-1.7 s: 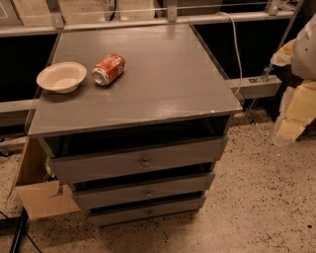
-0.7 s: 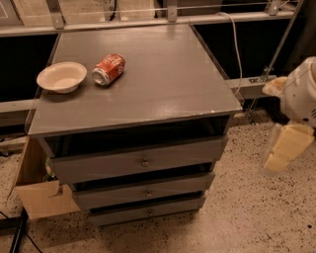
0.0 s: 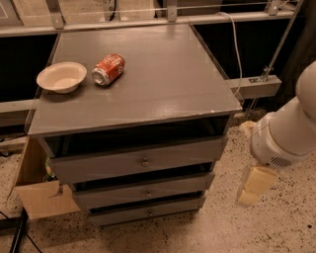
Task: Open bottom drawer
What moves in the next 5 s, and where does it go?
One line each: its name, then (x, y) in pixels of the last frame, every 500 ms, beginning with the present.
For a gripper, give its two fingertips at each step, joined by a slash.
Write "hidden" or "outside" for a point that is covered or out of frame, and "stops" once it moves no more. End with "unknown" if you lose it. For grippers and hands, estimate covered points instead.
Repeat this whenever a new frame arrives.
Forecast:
robot gripper with yellow fingers: (240, 127)/(242, 205) (238, 147)/(234, 221) (235, 160)/(227, 230) (232, 169)/(224, 238) (227, 178)/(219, 244) (217, 187)/(210, 247) (210, 193)/(204, 248) (206, 197)/(201, 247) (204, 200)/(199, 247) (200, 203)/(196, 248) (196, 205)/(194, 248)

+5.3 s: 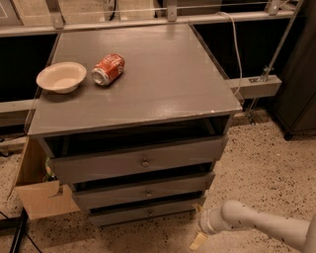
robot gripper with yellow fingers: (194, 205)/(192, 248) (191, 204)/(191, 247) (188, 202)/(190, 245) (183, 201)/(187, 244) (181, 201)/(186, 243) (180, 200)/(185, 242) (180, 199)/(186, 242) (177, 198)/(184, 240) (175, 197)/(182, 238) (175, 196)/(181, 234) (177, 195)/(182, 232)

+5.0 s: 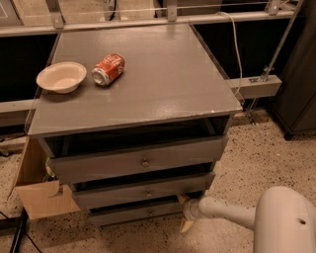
grey wooden drawer: (147, 209) (147, 209) (147, 209) (147, 209) (147, 209) (147, 210) (147, 210) (147, 212) (147, 212) stops
robot gripper with yellow fingers: (177, 195)/(182, 232) (180, 195)/(183, 231) (181, 196)/(184, 230) (181, 196)/(183, 231) (181, 196)/(183, 232) (181, 196)/(184, 233) (182, 196)/(185, 234) (182, 197)/(186, 234) (183, 197)/(188, 236) (185, 199)/(189, 238) (186, 201)/(190, 241)

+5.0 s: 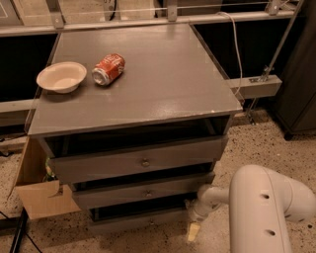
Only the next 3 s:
grey wooden drawer: (147, 215) (147, 217) (147, 219) (147, 221) (147, 223) (147, 225) (147, 226)
robot gripper with yellow fingers: (186, 201)/(190, 241) (187, 204)/(192, 244) (188, 207)/(194, 247) (189, 210)/(195, 250) (190, 212)/(197, 251) (191, 214)/(198, 251) (193, 216)/(199, 251)

